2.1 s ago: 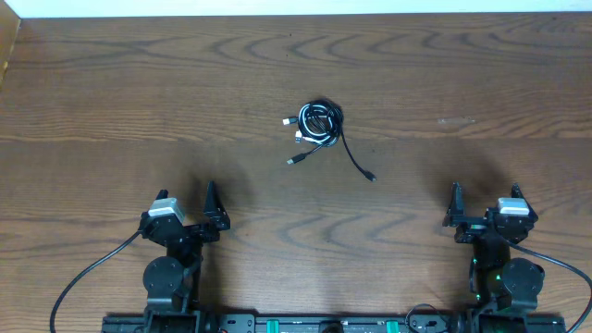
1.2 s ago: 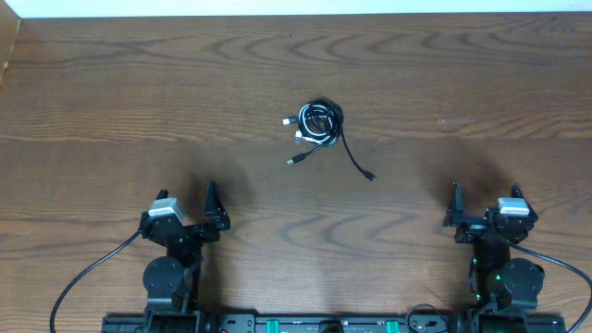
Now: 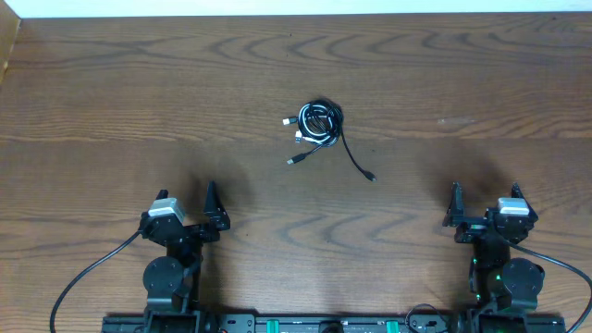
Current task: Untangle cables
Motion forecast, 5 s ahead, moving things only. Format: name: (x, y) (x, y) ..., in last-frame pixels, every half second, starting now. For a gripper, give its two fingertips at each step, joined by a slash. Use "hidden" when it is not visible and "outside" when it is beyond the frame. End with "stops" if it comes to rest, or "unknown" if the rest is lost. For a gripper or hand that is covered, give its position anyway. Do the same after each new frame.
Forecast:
robot's left gripper: (167, 191)/(213, 184) (168, 191)/(213, 184) (167, 191)/(213, 184) (165, 192)/(210, 183) (160, 185)/(207, 178) (164, 180)/(216, 175) (188, 115)/(235, 103) (245, 113)/(246, 112) (266, 115)/(291, 110) (300, 122)/(320, 119) (306, 103)/(334, 100)

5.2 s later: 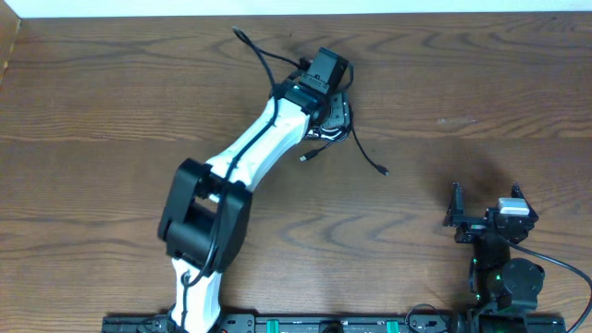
black cable: (337, 129) (323, 135) (308, 141) (306, 144) (314, 146) (317, 146) (313, 144) (319, 149) (325, 153) stops
white cable: (327, 125) (316, 130) (304, 136) (303, 139) (312, 140) (316, 140) (311, 138) (318, 143) (325, 148) stops
robot's left gripper: (309, 114)/(340, 111) (306, 119)/(308, 119) (283, 129)/(284, 129) (287, 131)/(288, 131) (306, 134)/(307, 134) (311, 129)/(312, 130) (303, 129)/(304, 129) (303, 131)/(304, 131) (317, 138)/(318, 139) (320, 137)/(321, 137) (328, 138)/(330, 138)
robot's right gripper: (457, 183)/(511, 186) (457, 183)/(511, 186) (457, 183)/(511, 186) (457, 183)/(511, 186) (450, 177)/(506, 172) (445, 122)/(503, 102) (424, 91)/(460, 81) (374, 114)/(392, 107) (347, 143)/(360, 138) (348, 151)/(355, 148) (349, 152)/(356, 150)

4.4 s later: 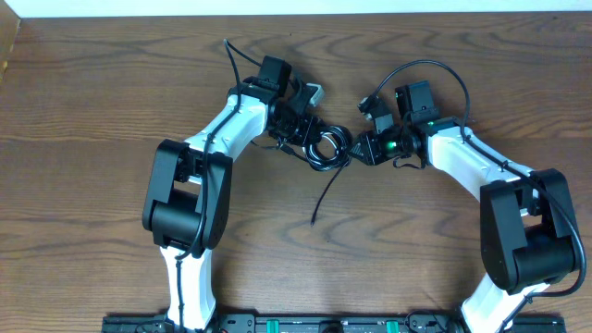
robot's left gripper: (318, 137)/(319, 138) (326, 138)/(327, 138) (330, 138)/(331, 139) (329, 140)/(331, 140) (328, 140)/(331, 141) (326, 140)/(330, 141) (327, 141)/(328, 142) (327, 141)/(328, 141) (328, 141)/(330, 142) (327, 142)/(336, 144) (321, 140)/(341, 145)
robot's right gripper: (348, 151)/(355, 148) (348, 152)/(356, 150) (351, 158)/(357, 154) (349, 159)/(350, 159) (357, 142)/(357, 142) (342, 148)/(349, 142) (344, 151)/(348, 147) (345, 152)/(349, 148) (347, 157)/(351, 153) (353, 156)/(353, 156) (363, 156)/(363, 156)

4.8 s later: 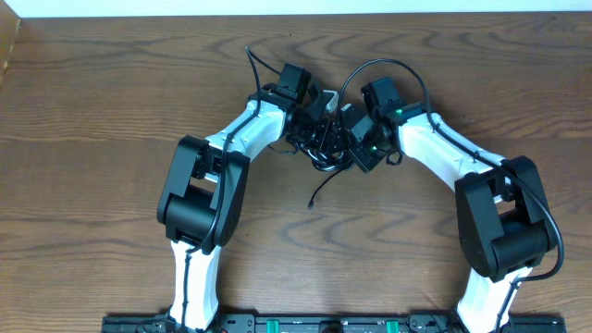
black cable: (328, 153) (319, 151) (311, 149) (302, 147) (312, 139) (332, 147) (321, 149) (308, 153) (301, 154) (314, 149) (326, 148)
white cable: (328, 150) (319, 148) (309, 146) (299, 143) (314, 133) (334, 142) (324, 145) (311, 148) (304, 150) (319, 144) (330, 142)
robot's left gripper: (324, 141)/(344, 146) (310, 137)/(329, 139) (267, 137)/(304, 136) (274, 152)/(291, 152) (292, 128)/(304, 134) (303, 134)/(326, 148) (270, 134)/(301, 134) (241, 154)/(274, 147) (256, 157)/(279, 154) (278, 140)/(302, 141) (289, 132)/(313, 135)
robot's right gripper: (358, 156)/(358, 156) (358, 153)/(363, 149) (343, 135)/(358, 126) (331, 118)/(346, 108) (330, 121)/(345, 115) (338, 120)/(355, 118) (338, 152)/(348, 158) (292, 149)/(325, 165) (304, 144)/(334, 140) (338, 143)/(339, 143) (351, 140)/(351, 140)

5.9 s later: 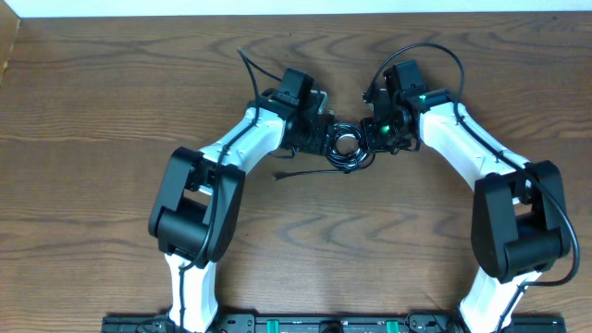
robot's left gripper: (307, 140)/(333, 145) (317, 141)/(331, 145) (325, 140)/(331, 142) stops
robot's right gripper: (362, 145)/(362, 145) (364, 151)/(365, 151) (358, 150)/(366, 150) (363, 149)/(363, 149) (356, 146)/(363, 147) (358, 155)/(364, 155) (353, 145)/(360, 145) (347, 160)/(351, 161) (346, 163)/(346, 163) (335, 144)/(335, 144) (350, 132)/(351, 132)

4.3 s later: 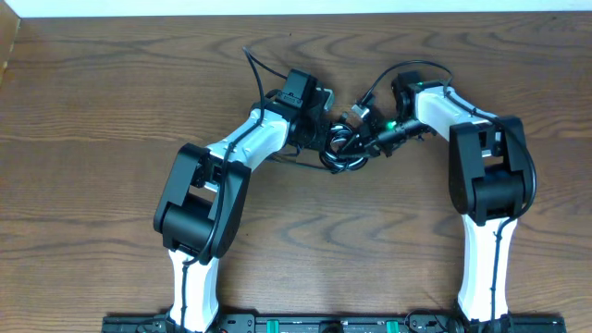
black cable: (339, 150) (339, 151) (339, 152) (339, 152) (340, 152) (341, 153) (337, 156) (336, 154) (336, 150) (335, 145) (330, 136)
white cable: (343, 148) (343, 148) (343, 149) (344, 150) (344, 151) (344, 153) (339, 157) (339, 155) (339, 150) (338, 145) (337, 138)
robot's right gripper: (339, 153)/(339, 153) (341, 128)/(341, 128) (342, 157)/(345, 160) (345, 158)/(349, 161) (355, 151)/(359, 154) (344, 163)/(350, 165) (337, 171)/(340, 173) (328, 169)/(329, 170) (324, 162)/(324, 162) (338, 150)/(338, 150) (352, 125)/(352, 125)

